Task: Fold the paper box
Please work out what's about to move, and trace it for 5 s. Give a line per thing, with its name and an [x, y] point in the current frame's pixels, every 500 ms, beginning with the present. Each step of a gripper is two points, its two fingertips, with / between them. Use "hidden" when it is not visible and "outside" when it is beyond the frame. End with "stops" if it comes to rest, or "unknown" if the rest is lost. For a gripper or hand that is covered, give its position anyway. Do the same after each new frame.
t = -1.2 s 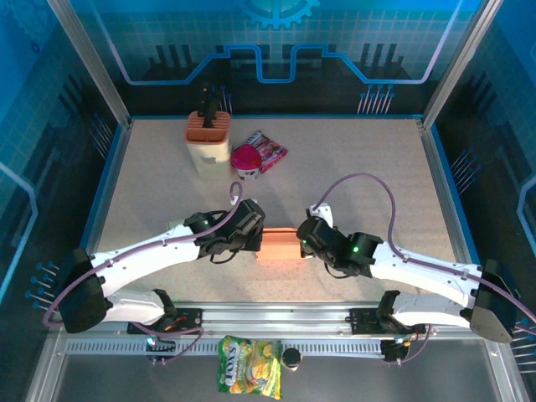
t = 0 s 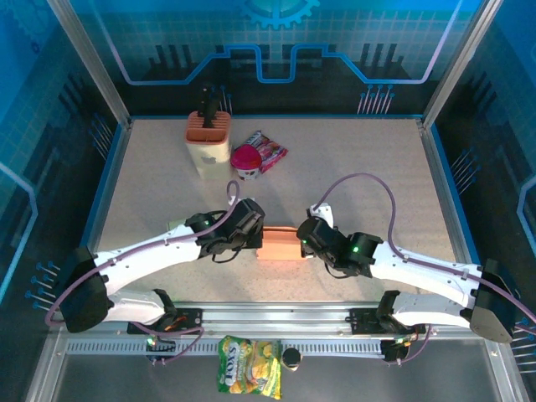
pink paper box: [281, 245] [281, 245] [285, 251] [288, 253] [288, 252] [288, 250] stops
robot's left gripper: [257, 236]/[257, 236] [257, 238]/[257, 238] [258, 242]/[258, 242] [258, 244]/[259, 244] [258, 244]/[258, 244] [258, 244]/[259, 244] [259, 244]/[259, 244] [251, 241]/[267, 241] [254, 246]/[267, 244] [258, 247]/[265, 246] [261, 245]/[263, 245]
robot's right gripper: [310, 233]/[310, 233] [310, 236]/[310, 236] [304, 243]/[319, 242] [313, 239]/[327, 253] [307, 240]/[312, 263] [306, 233]/[308, 253] [307, 236]/[308, 251] [307, 238]/[309, 251] [308, 239]/[310, 253] [309, 243]/[311, 255] [310, 239]/[315, 257]

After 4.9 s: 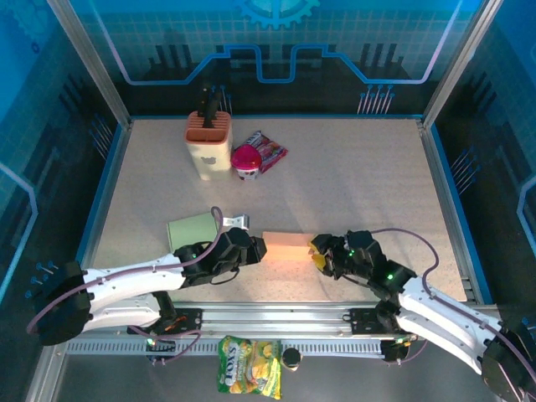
robot's left gripper: [261, 246]/[264, 245] [261, 246]/[263, 245] [262, 247]/[264, 246] [260, 254]/[268, 254] [257, 253]/[268, 253] [232, 243]/[253, 237] [194, 232]/[219, 223] [145, 220]/[175, 205] [143, 210]/[172, 199] [160, 201]/[188, 195] [163, 193]/[191, 188]
robot's right gripper: [310, 243]/[313, 255] [303, 238]/[311, 262] [295, 223]/[300, 248] [292, 228]/[296, 237] [293, 234]/[305, 251] [308, 218]/[330, 230] [357, 212]/[387, 219] [351, 204]/[381, 202] [351, 195]/[380, 193] [351, 188]/[380, 186] [349, 185]/[378, 183]

